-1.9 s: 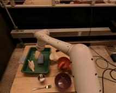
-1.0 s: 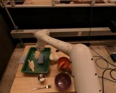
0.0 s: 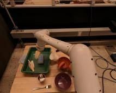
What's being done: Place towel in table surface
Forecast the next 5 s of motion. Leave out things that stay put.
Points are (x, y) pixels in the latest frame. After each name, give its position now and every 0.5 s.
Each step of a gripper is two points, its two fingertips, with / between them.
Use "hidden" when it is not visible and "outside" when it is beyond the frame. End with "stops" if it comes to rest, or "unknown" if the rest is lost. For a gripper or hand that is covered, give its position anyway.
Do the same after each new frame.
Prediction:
robot's right gripper: (41, 51)/(36, 59) (41, 50)/(36, 59) (30, 43)/(26, 53) (24, 42)/(21, 52) (24, 44)/(21, 54) (24, 50)/(21, 60) (23, 50)/(20, 60) (22, 51)/(19, 60) (22, 52)/(18, 61) (23, 54)/(20, 64) (23, 55)/(21, 64)

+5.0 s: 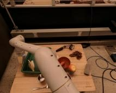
gray-blue towel: (23, 59) (23, 59) (23, 59) (23, 59) (22, 59) (17, 58) (13, 55) (15, 57) (15, 58) (15, 59) (14, 73)
robot's right gripper: (23, 55)/(21, 64) (25, 56)/(22, 65) (25, 57)/(23, 66) (25, 58)/(24, 65) (23, 61)/(23, 62) (18, 58)/(18, 58) (16, 55)/(15, 56) (18, 58)/(18, 58) (18, 59)/(18, 60) (17, 60)/(17, 61) (17, 74)/(17, 75)

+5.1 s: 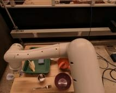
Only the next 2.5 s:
gray-blue towel: (14, 75) (17, 82) (18, 86) (19, 87) (21, 88) (21, 89)
robot's right gripper: (16, 76)/(16, 77) (19, 82)/(19, 83) (19, 84)/(19, 91) (21, 82)/outside (24, 81)/outside (25, 79)/outside

